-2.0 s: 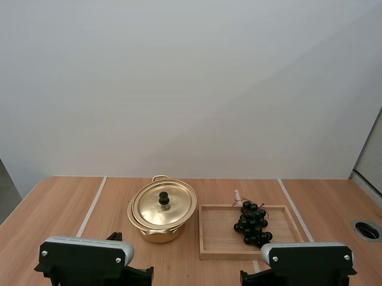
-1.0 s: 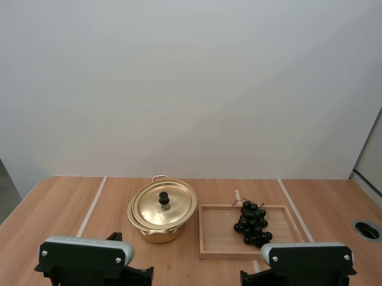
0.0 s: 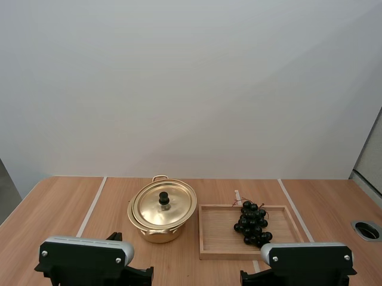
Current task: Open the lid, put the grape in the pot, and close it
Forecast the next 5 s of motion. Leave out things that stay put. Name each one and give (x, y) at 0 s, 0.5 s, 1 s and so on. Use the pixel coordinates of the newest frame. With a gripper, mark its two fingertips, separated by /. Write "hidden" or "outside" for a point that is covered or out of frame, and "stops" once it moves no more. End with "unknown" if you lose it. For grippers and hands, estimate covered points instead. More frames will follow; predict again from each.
gold pot lid with black knob: (165, 204) (165, 204) (165, 204) (165, 204) (165, 204) (165, 204) (165, 204) (165, 204) (165, 198) (164, 172) (159, 139)
robot's left gripper: (118, 238)/(119, 238) (116, 228)/(117, 229) (103, 201)/(104, 201) (74, 198)/(121, 206) (117, 194)/(150, 212) (151, 170)/(173, 187) (160, 182)/(179, 196) (157, 189)/(173, 203) (161, 194)/(167, 199) (160, 160)/(168, 167) (149, 117)/(160, 127)
robot's right gripper: (274, 249)/(274, 249) (276, 241)/(276, 241) (292, 198)/(292, 198) (266, 209)/(308, 207) (263, 218)/(303, 216) (261, 223)/(300, 221) (261, 223)/(300, 221) (261, 223)/(300, 221) (261, 223)/(300, 221) (258, 225)/(296, 217) (242, 216)/(273, 211)

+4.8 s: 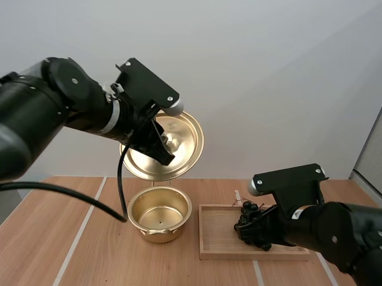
gold pot lid with black knob: (162, 145) (154, 131) (147, 121) (141, 65) (123, 25) (113, 19) (106, 20) (102, 21) (109, 46) (128, 104) (147, 163)
bunch of dark grapes: (252, 224) (252, 224) (253, 225) (254, 226) (229, 197) (177, 191) (159, 206) (154, 216) stops
robot's left gripper: (155, 133)/(164, 142) (138, 102)/(151, 115) (136, 111)/(149, 126) (124, 65)/(143, 81) outside/(123, 17) outside/(111, 21) (79, 1)/(105, 23) (76, 2)/(102, 23) (79, 7)/(105, 26) (124, 103)/(137, 113) (145, 159)/(154, 166)
robot's right gripper: (249, 224)/(283, 217) (238, 210)/(265, 207) (237, 215)/(263, 213) (240, 218)/(259, 217) (237, 189)/(244, 188) (170, 181)/(176, 178) (156, 192)/(163, 188) (149, 198)/(172, 182) (191, 188)/(191, 188) (242, 203)/(242, 203) (256, 218)/(256, 218)

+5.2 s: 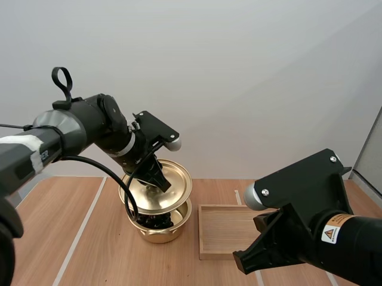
gold pot lid with black knob: (155, 187) (161, 200) (161, 204) stops
robot's left gripper: (151, 176)/(159, 183) (158, 190)/(164, 196) (158, 192)/(164, 198) (151, 189)/(169, 205) (150, 165)/(156, 171) (138, 160)/(138, 160) (114, 174)/(114, 174) (116, 189)/(116, 189) (117, 214)/(117, 214) (125, 238)/(125, 238) (120, 239)/(120, 239)
robot's right gripper: (257, 223)/(257, 223) (258, 224)/(258, 224) (258, 224)/(258, 224) (261, 220)/(261, 220) (269, 201)/(269, 201) (273, 193)/(273, 193) (283, 198)/(283, 198) (264, 209)/(264, 209) (278, 218)/(278, 218) (270, 248)/(270, 248) (272, 248)/(272, 248)

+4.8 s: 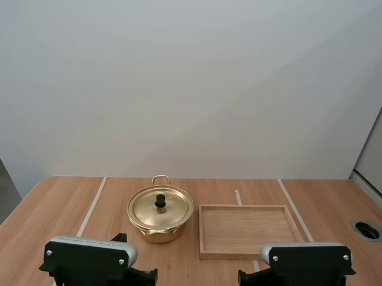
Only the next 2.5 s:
robot's left gripper: (124, 238)/(124, 238) (122, 240)/(122, 240) (121, 240)/(121, 240) (115, 240)/(115, 240) stops

